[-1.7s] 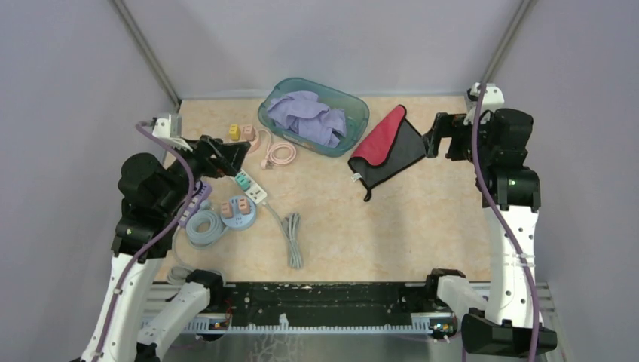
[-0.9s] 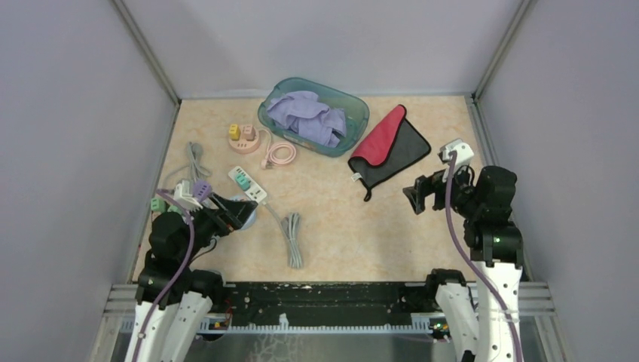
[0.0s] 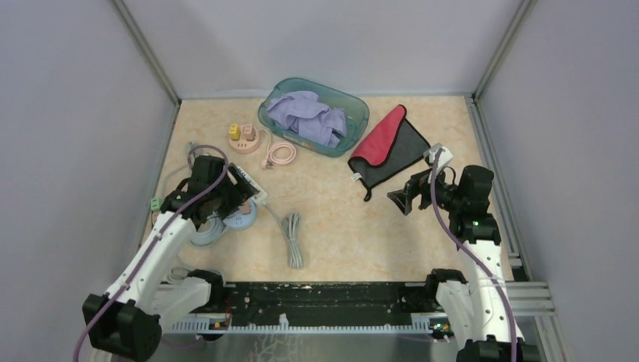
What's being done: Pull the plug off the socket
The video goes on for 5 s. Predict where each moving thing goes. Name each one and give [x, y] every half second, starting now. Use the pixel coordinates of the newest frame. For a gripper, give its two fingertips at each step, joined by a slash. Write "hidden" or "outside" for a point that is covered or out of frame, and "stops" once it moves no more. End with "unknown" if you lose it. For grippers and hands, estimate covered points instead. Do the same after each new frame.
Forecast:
white power strip: [250, 186] [250, 186] [250, 186] [250, 186] [250, 186] [250, 186] [253, 186] [276, 185] [325, 193] [360, 211] [360, 213]
teal plug: hidden hidden hidden [243, 181] [243, 181] [243, 181] [246, 180] [263, 176] hidden [360, 204] [358, 207]
robot's left gripper: [240, 208]/[258, 192] [258, 216]/[283, 205] [266, 214]/[291, 206] [271, 210]/[294, 203] [274, 207]/[284, 202] [264, 211]/[274, 206] [268, 209]/[269, 208] [291, 205]/[291, 205] [327, 215]/[327, 215] [343, 238]/[343, 240] [326, 231]/[331, 243]

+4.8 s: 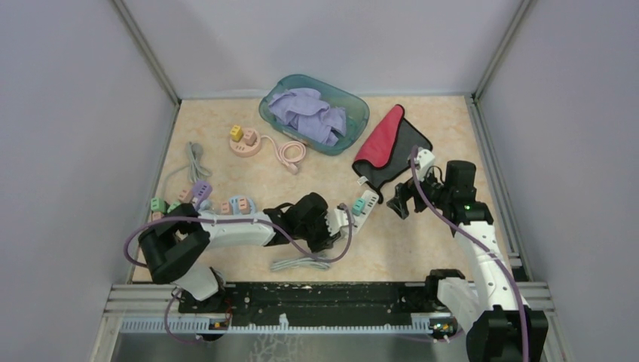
white power strip: [360, 213] [360, 213] [360, 213] [360, 213] [360, 213] [360, 213] [360, 213] [361, 240] [370, 251] stops
teal plug: [358, 207] [358, 207] [358, 207] [358, 207] [358, 207] [359, 207] [361, 206] [361, 234] [367, 246] stops
robot's left gripper: [330, 239]/[332, 246] [315, 199]/[333, 222] [307, 206]/[326, 220] [319, 203]/[341, 211] [338, 215]/[360, 228] [342, 221]/[361, 233] [347, 223]/[359, 230] [341, 242]/[345, 256] [352, 251]/[354, 266] stops
robot's right gripper: [387, 202]/[407, 187] [385, 204]/[404, 187] [384, 205]/[402, 187] [384, 204]/[402, 187] [385, 204]/[403, 187] [384, 204]/[403, 187] [384, 204]/[403, 187] [379, 235]/[383, 206] [376, 252]/[373, 230] [371, 254]/[369, 238] [369, 251]/[367, 244]

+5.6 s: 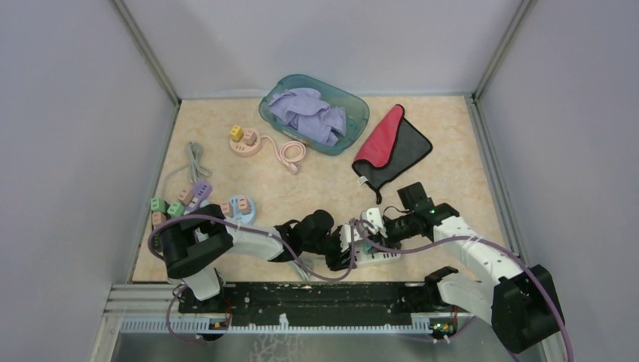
white power strip: [375, 256] [375, 256] [376, 256] [378, 254] [377, 254] [377, 252] [377, 250] [368, 241] [351, 226] [331, 210] [317, 204]
teal plug: [366, 247] [368, 247] [369, 246] [369, 243] [370, 243] [370, 239] [370, 235] [375, 225] [385, 207] [398, 190] [406, 186]
robot's left gripper: [355, 253]/[357, 267] [355, 252]/[357, 266] [355, 251]/[357, 265] [357, 251]/[359, 265] [355, 249]/[358, 263] [355, 249]/[358, 263] [355, 247]/[358, 261] [349, 243]/[353, 257] [332, 233]/[341, 244] [314, 220]/[326, 228] [301, 214]/[314, 218]
robot's right gripper: [366, 250]/[365, 243] [368, 248]/[366, 241] [367, 252]/[366, 244] [366, 248]/[365, 240] [368, 247]/[367, 240] [365, 248]/[363, 240] [364, 244]/[363, 236] [372, 227]/[373, 220] [380, 209]/[383, 203] [396, 183]/[402, 179] [408, 179]/[415, 179]

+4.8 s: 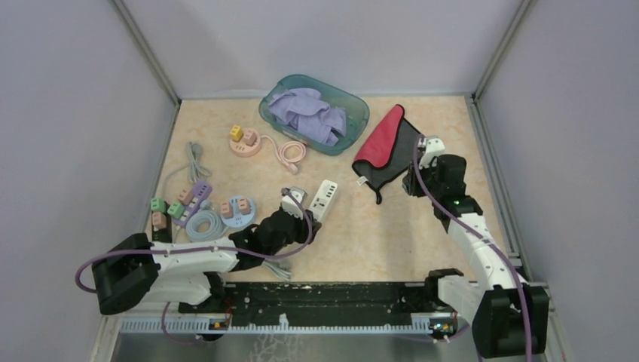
white power strip: [321, 204] [311, 203] [302, 202] [311, 207] [326, 209] [340, 198] [352, 188] [361, 180] [361, 178] [360, 180] [390, 172]
robot's left gripper: [307, 217]/[319, 222] [293, 214]/[306, 216] [291, 215]/[304, 216] [298, 220]/[310, 224] [312, 220]/[322, 227] [326, 206]/[337, 212] [341, 199]/[353, 203] [348, 199]/[361, 204] [348, 200]/[366, 207] [333, 203]/[353, 220] [301, 201]/[323, 216]
robot's right gripper: [406, 179]/[413, 177] [404, 188]/[410, 189] [398, 186]/[417, 195] [382, 184]/[394, 175] [362, 201]/[369, 190] [355, 193]/[363, 190] [351, 193]/[359, 192] [352, 192]/[358, 193] [353, 193]/[355, 194] [356, 189]/[359, 188] [386, 185]/[390, 182]

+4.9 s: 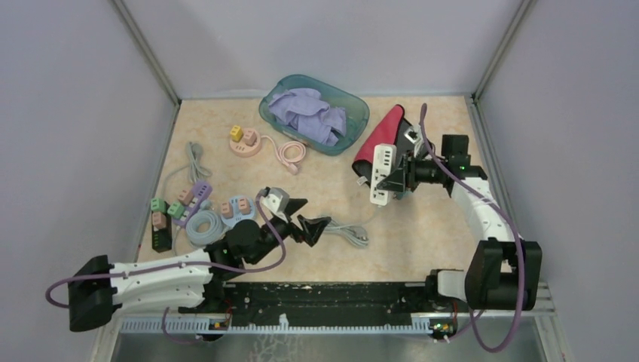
white power strip: [381, 175] [416, 162] [442, 155] [448, 138] [443, 136] stops
robot's left gripper: [307, 200]/[329, 216] [294, 204]/[317, 219] [292, 206]/[314, 221] [290, 207]/[312, 221] [289, 207]/[312, 222] [290, 210]/[312, 224] [287, 213]/[310, 225] [289, 217]/[310, 229] [285, 215]/[308, 227] [265, 201]/[293, 210] [250, 192]/[277, 194]
robot's right gripper: [378, 184]/[381, 181] [413, 173]/[418, 169] [438, 166]/[445, 163] [444, 143]/[450, 142] [435, 142]/[442, 140] [431, 139]/[444, 136] [434, 133]/[450, 129] [421, 129]/[436, 124] [399, 154]/[411, 142] [393, 169]/[403, 155] [393, 170]/[403, 156]

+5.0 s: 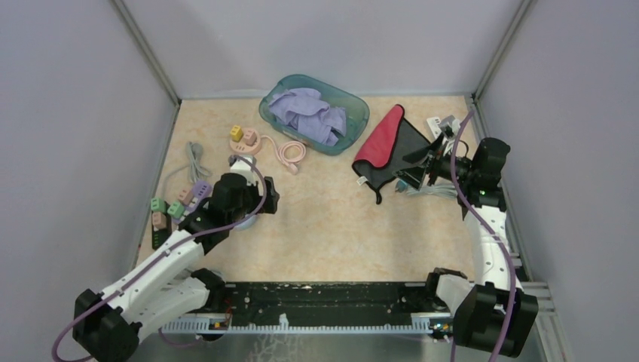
round blue socket with pink plugs: [238, 212] [238, 212] [238, 212] [238, 212] [238, 212] [256, 214] [278, 216] [306, 224] [326, 230] stops
robot's left gripper: [250, 192]/[277, 195] [239, 187]/[267, 187] [238, 193]/[265, 193] [237, 195]/[264, 194] [237, 199]/[258, 197] [243, 207]/[250, 206] [270, 209]/[277, 210] [312, 221]/[318, 226] [333, 227]/[339, 231] [336, 223]/[348, 234] [334, 214]/[346, 229]

